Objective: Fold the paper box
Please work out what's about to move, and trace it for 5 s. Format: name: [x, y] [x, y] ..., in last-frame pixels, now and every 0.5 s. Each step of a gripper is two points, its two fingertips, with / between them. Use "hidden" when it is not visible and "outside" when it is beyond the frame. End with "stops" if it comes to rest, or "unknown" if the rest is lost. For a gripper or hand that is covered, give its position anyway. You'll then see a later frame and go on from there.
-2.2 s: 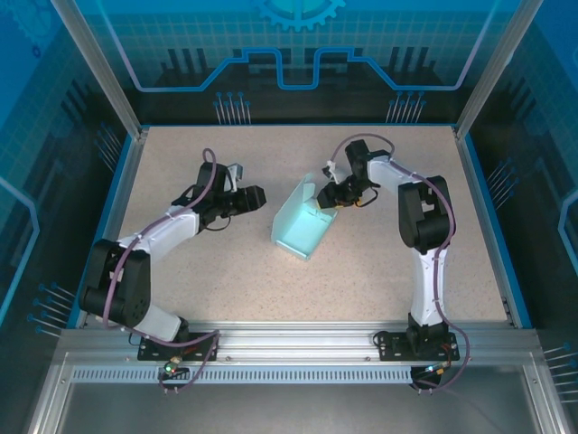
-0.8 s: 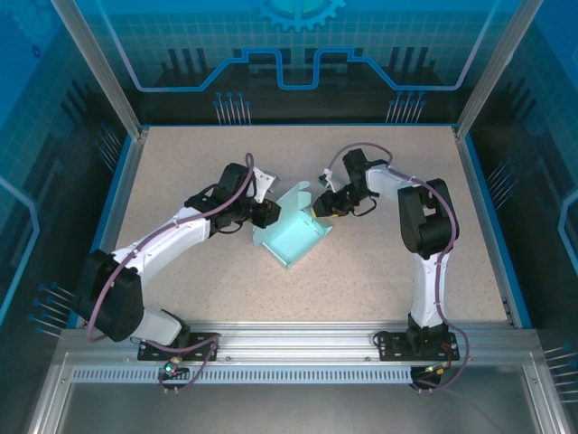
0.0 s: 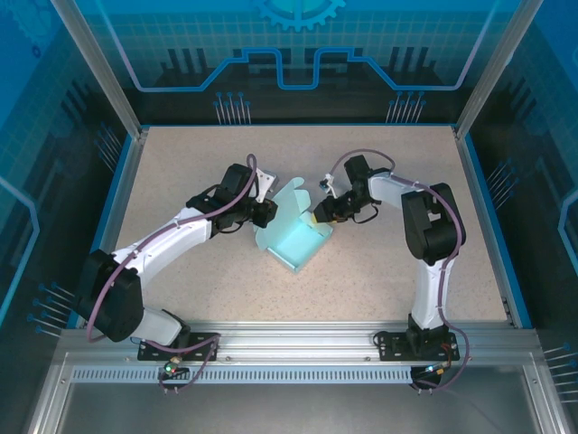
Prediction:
robot's left gripper: [271, 208]/[274, 209] [270, 207]/[273, 208] [269, 206]/[272, 207] [269, 206]/[272, 207] [269, 206]/[272, 207] [265, 201]/[273, 204] [260, 197]/[274, 203] [266, 201]/[273, 205] stops

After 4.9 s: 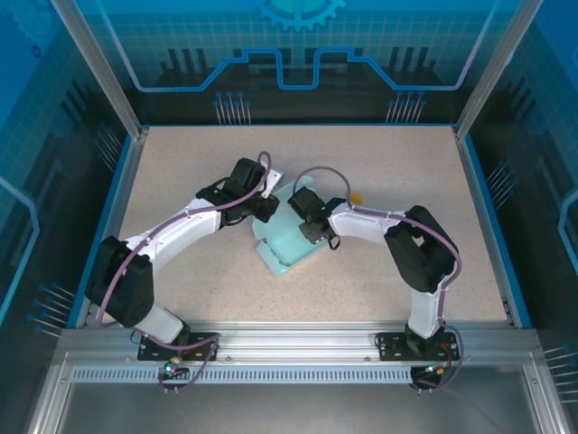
robot's left gripper: [269, 201]/[273, 203] [269, 200]/[273, 202] [268, 200]/[273, 202] [268, 200]/[273, 202] [268, 199]/[273, 202] [269, 198]/[273, 201] [257, 187]/[275, 195] [220, 228]/[238, 227] [246, 248]/[258, 243] [261, 241]/[271, 236] [267, 240]/[273, 236]
robot's right gripper: [317, 229]/[322, 227] [317, 232]/[329, 225] [319, 222]/[332, 216] [315, 216]/[322, 211] [319, 217]/[321, 216] [320, 217]/[321, 216] [321, 220]/[321, 220] stops

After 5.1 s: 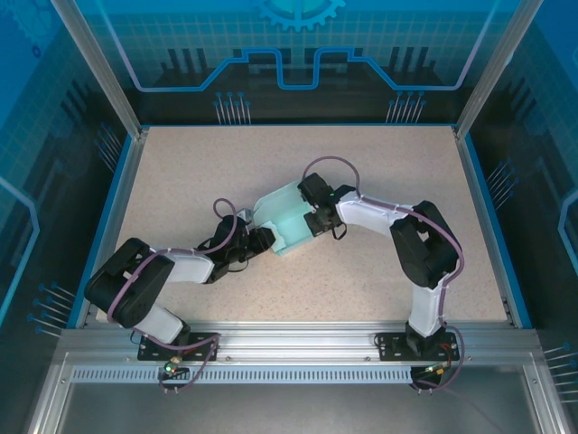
robot's left gripper: [267, 239]/[273, 236] [262, 238]/[267, 236] [256, 241]/[262, 238] [252, 237]/[257, 236] [254, 236]/[261, 235] [257, 231]/[260, 231] [257, 228]/[264, 228] [259, 227]/[267, 227] [265, 227]/[267, 227] [261, 229]/[266, 229] [254, 230]/[271, 233]
robot's right gripper: [320, 224]/[321, 223] [315, 231]/[316, 231] [309, 235]/[310, 234] [307, 236]/[308, 236] [308, 238]/[309, 238] [309, 238]/[309, 237] [311, 237]/[311, 237] [312, 237]/[313, 237] [312, 235]/[313, 235] stops

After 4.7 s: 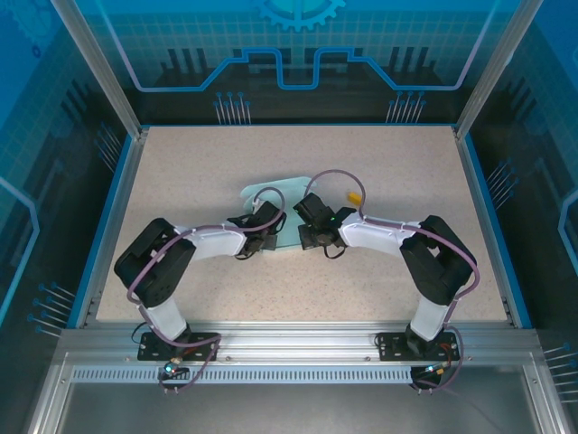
robot's left gripper: [256, 233]/[267, 235] [253, 232]/[271, 234] [248, 239]/[272, 240] [241, 243]/[267, 240] [239, 236]/[265, 232] [238, 235]/[263, 232] [237, 238]/[261, 236] [237, 240]/[261, 239] [238, 240]/[262, 240] [238, 239]/[262, 239] [238, 229]/[262, 229]
robot's right gripper: [311, 235]/[311, 235] [308, 233]/[308, 233] [307, 234]/[308, 234] [307, 234]/[308, 234] [309, 234]/[309, 234] [314, 227]/[315, 227] [314, 229]/[314, 229] [316, 227]/[316, 227] [323, 220]/[323, 220] [324, 224]/[326, 223] [323, 212]/[336, 209]

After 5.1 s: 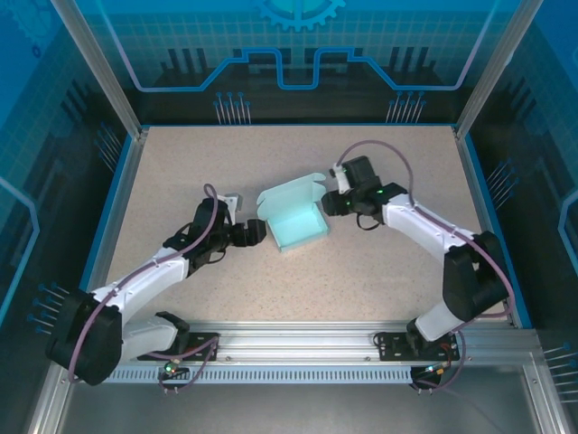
mint green paper box: [294, 212] [294, 212] [295, 212] [294, 209] [290, 208] [289, 203] [290, 197] [291, 196] [293, 201] [293, 206] [295, 209]
robot's left gripper: [239, 226]/[262, 226] [249, 211]/[265, 214] [257, 207]/[265, 209] [261, 208]/[263, 209] [258, 202]/[258, 202] [261, 196]/[262, 196] [261, 189]/[262, 189] [262, 194]/[263, 194] [265, 200]/[266, 200] [269, 208]/[270, 208] [268, 216]/[273, 216]
robot's right gripper: [327, 204]/[340, 200] [321, 191]/[335, 183] [318, 189]/[323, 185] [318, 188]/[318, 187] [316, 192]/[316, 191] [315, 187]/[316, 187] [311, 178]/[312, 178] [310, 179]/[310, 179] [312, 186]/[312, 186] [316, 194]/[316, 194] [317, 198]/[318, 198]

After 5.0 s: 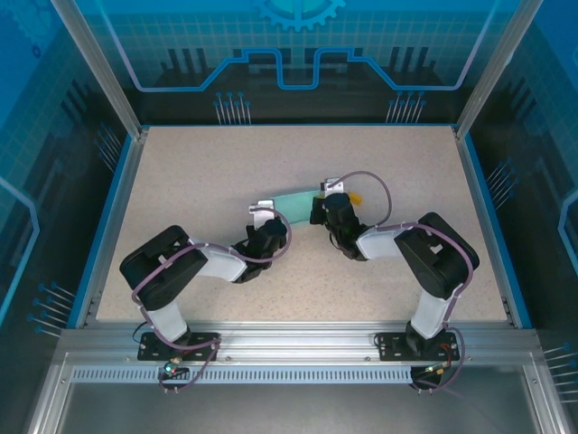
robot's left gripper: [268, 216]/[273, 216] [265, 217]/[277, 217] [257, 211]/[280, 213] [236, 197]/[259, 199] [230, 211]/[242, 205] [248, 214]/[257, 208] [254, 214]/[263, 207] [254, 214]/[265, 207] [255, 215]/[265, 207] [250, 217]/[261, 210] [242, 214]/[254, 206]

